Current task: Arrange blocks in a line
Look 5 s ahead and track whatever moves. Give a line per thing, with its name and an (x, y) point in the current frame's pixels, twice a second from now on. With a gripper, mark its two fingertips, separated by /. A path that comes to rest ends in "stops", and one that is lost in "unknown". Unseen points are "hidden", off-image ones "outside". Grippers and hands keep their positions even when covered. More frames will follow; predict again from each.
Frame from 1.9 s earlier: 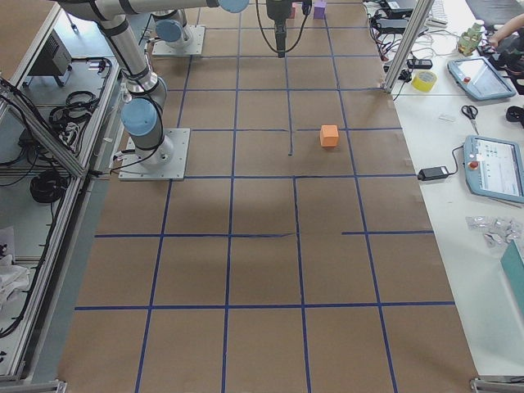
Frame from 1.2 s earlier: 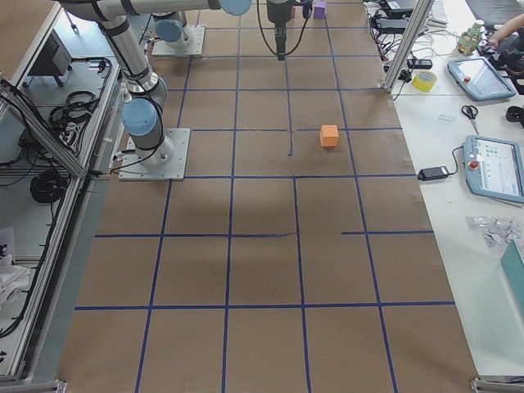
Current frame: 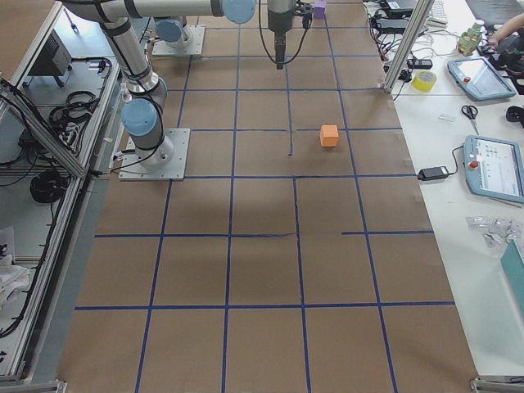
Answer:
orange block: (329, 136) (329, 136) (329, 136) (329, 136) (329, 136) (329, 136) (330, 136) (330, 122) (328, 101) (317, 85) (311, 79)
robot's right gripper: (280, 53)/(280, 69) (281, 65)/(281, 80) (303, 83)/(305, 98) (322, 106)/(324, 122) (326, 119)/(328, 135) (326, 125)/(327, 141) (328, 129)/(329, 143) (332, 124)/(333, 134) (329, 95)/(328, 105) (318, 78)/(317, 88) (311, 76)/(311, 84)

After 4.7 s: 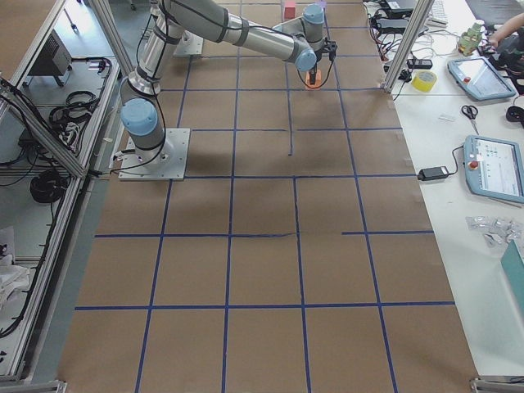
robot's left gripper: outside outside outside outside outside outside outside outside outside (302, 5)/(302, 12) (313, 38)/(315, 47)
robot's right gripper: (314, 76)/(313, 85) (310, 75)/(310, 83) (308, 74)/(308, 83) (309, 65)/(308, 78) (313, 54)/(312, 68) (309, 59)/(310, 74) (309, 62)/(309, 76) (309, 64)/(309, 78) (309, 62)/(309, 76) (308, 58)/(308, 72) (299, 48)/(299, 64)

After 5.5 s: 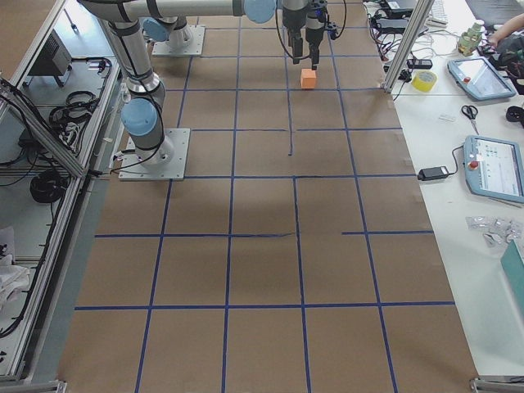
robot's left gripper: (312, 58)/(314, 69) (310, 66)/(312, 77) (307, 71)/(309, 81) (309, 71)/(310, 78) (316, 40)/(318, 46) (312, 10)/(314, 16) outside/(304, 2) outside/(307, 4) (309, 5)/(309, 10) (306, 9)/(305, 13) (302, 8)/(302, 12)

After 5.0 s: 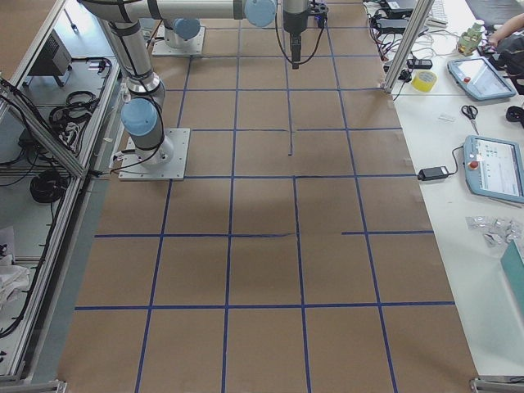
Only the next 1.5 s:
robot's left gripper: (303, 8)/(302, 12) (302, 8)/(302, 13) outside/(300, 5) outside/(301, 1)

